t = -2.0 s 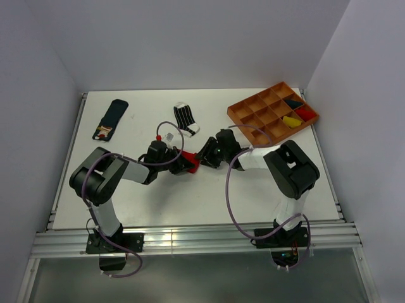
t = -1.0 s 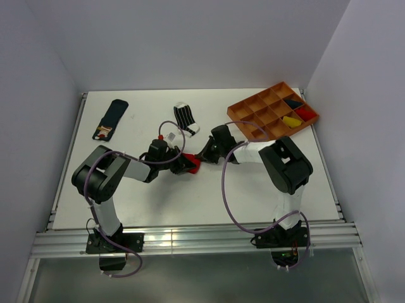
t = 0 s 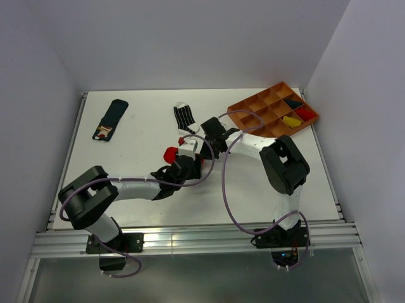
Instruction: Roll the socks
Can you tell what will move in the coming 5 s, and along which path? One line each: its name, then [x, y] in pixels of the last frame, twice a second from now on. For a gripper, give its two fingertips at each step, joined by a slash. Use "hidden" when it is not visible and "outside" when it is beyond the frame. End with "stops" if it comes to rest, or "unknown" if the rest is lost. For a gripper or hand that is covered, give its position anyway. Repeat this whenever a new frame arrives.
robot's left gripper: [190, 163]/[201, 165] [194, 163]/[205, 166] [200, 166]/[202, 166] [194, 165]/[194, 165] [188, 165]/[188, 165] [189, 166]/[189, 166] [189, 167]/[189, 167] [183, 168]/[190, 164] [189, 166]/[201, 167] [191, 163]/[202, 165] [191, 167]/[201, 169]
robot's right gripper: [202, 157]/[202, 157] [202, 159]/[202, 159] [202, 159]/[202, 159] [196, 158]/[204, 162] [192, 154]/[199, 158] [189, 157]/[195, 161] [191, 160]/[191, 160] [193, 159]/[193, 159] stops

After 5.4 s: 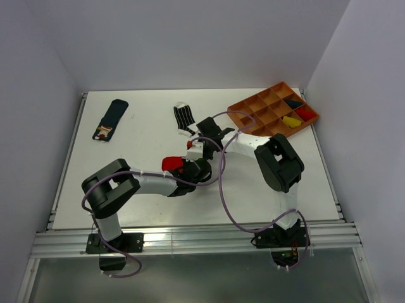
robot's left gripper: [194, 167]/[196, 168] [185, 167]/[187, 167] [182, 167]/[183, 166] [187, 166]/[188, 165] [188, 165]/[189, 165] [180, 168]/[190, 166] [190, 165]/[202, 167] [193, 167]/[199, 168] [190, 169]/[191, 169] [183, 167]/[183, 167] [188, 169]/[188, 169]
robot's right gripper: [194, 160]/[194, 160] [190, 154]/[199, 159] [185, 153]/[194, 158] [183, 156]/[192, 161] [188, 158]/[188, 158] [192, 158]/[192, 158] [195, 160]/[196, 160] [196, 160]/[197, 161] [192, 160]/[199, 163] [186, 157]/[195, 162] [185, 157]/[193, 162]

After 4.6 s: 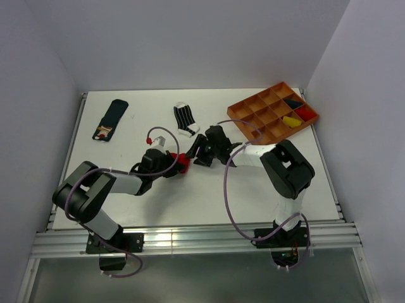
red sock: [177, 162] [182, 164] [183, 164] [185, 163] [186, 162] [187, 163] [182, 163] [181, 163] [183, 164] stops
robot's left gripper: [184, 167]/[184, 166] [188, 169]/[188, 169] [189, 169]/[190, 168] [183, 166]/[192, 165] [190, 164]/[201, 167] [195, 167]/[197, 168] [189, 168]/[189, 168] [183, 166]/[183, 166] [187, 167]/[188, 167] [184, 169]/[188, 166] [183, 167]/[195, 166]
robot's right gripper: [185, 156]/[194, 161] [185, 157]/[193, 162] [191, 159]/[191, 159] [194, 159]/[194, 159] [195, 160]/[196, 161] [196, 160]/[197, 160] [191, 158]/[201, 163] [187, 152]/[196, 158] [187, 156]/[194, 160] [191, 158]/[191, 158] [192, 158]/[193, 159]

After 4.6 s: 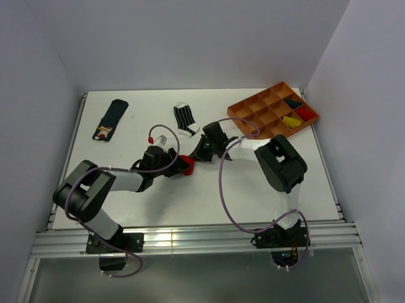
red sock: [184, 165] [185, 164] [186, 163] [187, 163] hidden [187, 164] [190, 164] [192, 164] hidden hidden [193, 162]
robot's left gripper: [183, 168]/[189, 166] [185, 165]/[197, 166] [187, 166]/[199, 168] [192, 166]/[192, 166] [184, 165]/[184, 165] [186, 165]/[187, 165] [190, 165]/[190, 165] [195, 165]/[195, 165] [186, 166]/[196, 164] [192, 161]/[205, 163] [192, 165]/[198, 166]

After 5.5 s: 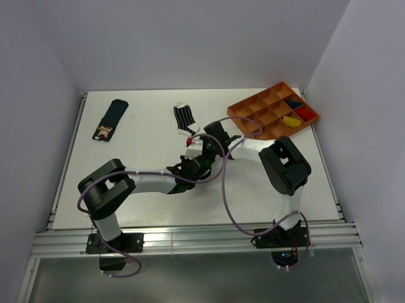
red sock: hidden [187, 161] [186, 161] [186, 162] [198, 154] [221, 140] [245, 127] [278, 120] [281, 129] [279, 130] [278, 131]
robot's left gripper: [192, 165]/[193, 165] [186, 164]/[186, 164] [184, 164]/[184, 164] [186, 165]/[186, 165] [185, 166]/[186, 164] [171, 169]/[180, 162] [137, 142]/[155, 133] [102, 141]/[124, 131] [99, 145]/[122, 135] stops
robot's right gripper: [191, 157]/[198, 161] [189, 156]/[200, 162] [186, 156]/[196, 163] [181, 157]/[191, 163] [186, 160]/[186, 160] [196, 155]/[197, 155] [249, 119]/[251, 120] [280, 111]/[283, 111] [282, 124]/[284, 124] [277, 129]/[279, 129] [277, 129]/[280, 130]

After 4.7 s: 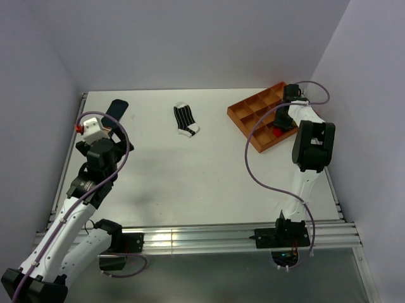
robot's left gripper: [101, 145]/[123, 135] [103, 146]/[126, 136] [105, 146]/[128, 137] [106, 146]/[128, 137] [106, 146]/[128, 137] [106, 146]/[129, 137] [106, 147]/[129, 138] [109, 147]/[131, 139] [117, 143]/[139, 134] [107, 132]/[125, 120] [100, 130]/[115, 118]
robot's right gripper: [278, 129]/[280, 130] [277, 130]/[279, 130] [275, 130]/[280, 131] [271, 133]/[282, 136] [275, 127]/[283, 130] [277, 130]/[280, 131] [275, 129]/[281, 131] [289, 97]/[307, 106] [300, 120]/[323, 131] [272, 143]/[293, 148] [261, 151]/[280, 154]

